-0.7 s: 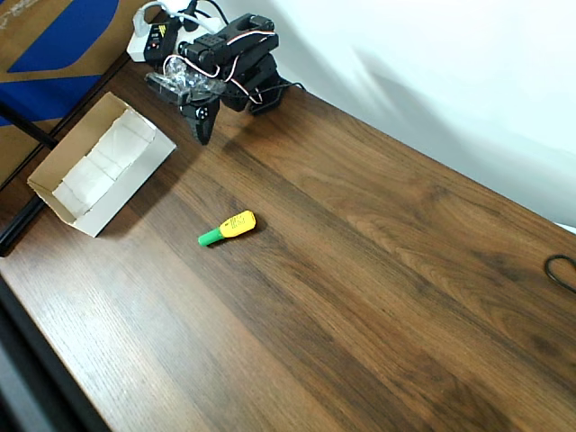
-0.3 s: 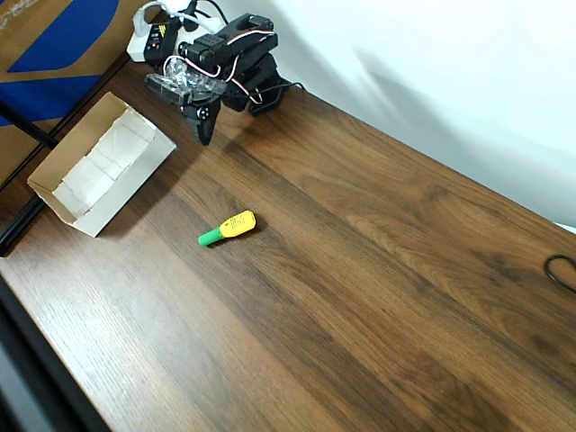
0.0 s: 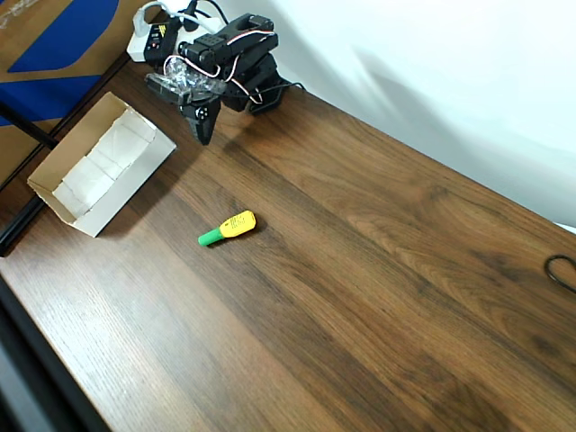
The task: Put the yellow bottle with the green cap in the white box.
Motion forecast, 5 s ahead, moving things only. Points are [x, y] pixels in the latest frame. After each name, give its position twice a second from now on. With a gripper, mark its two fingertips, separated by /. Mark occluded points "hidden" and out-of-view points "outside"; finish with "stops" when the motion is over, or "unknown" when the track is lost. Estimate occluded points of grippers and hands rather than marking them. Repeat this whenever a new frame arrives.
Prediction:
gripper: [177, 155]/[177, 155] [173, 148]/[176, 148] [172, 144]/[174, 144] [173, 152]/[176, 151] [165, 167]/[170, 165] [161, 195]/[166, 191] [177, 227]/[182, 221] [205, 249]/[211, 238] [206, 250]/[215, 229] [217, 258]/[225, 235] [222, 260]/[228, 241]

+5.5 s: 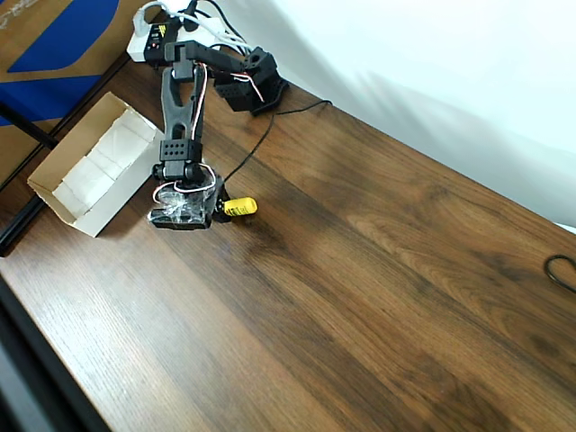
yellow bottle with green cap: [230, 209] [202, 186] [165, 165] [136, 158] [111, 151] [97, 141] [93, 148] [92, 162] stops
gripper: [218, 259]/[220, 253] [172, 232]/[177, 227] [124, 201]/[132, 198] [83, 171]/[92, 170] [55, 170]/[64, 170] [45, 141]/[54, 142] [42, 143]/[63, 147] [59, 157]/[59, 157] [101, 136]/[101, 136] [147, 152]/[147, 152] [175, 158]/[175, 158]

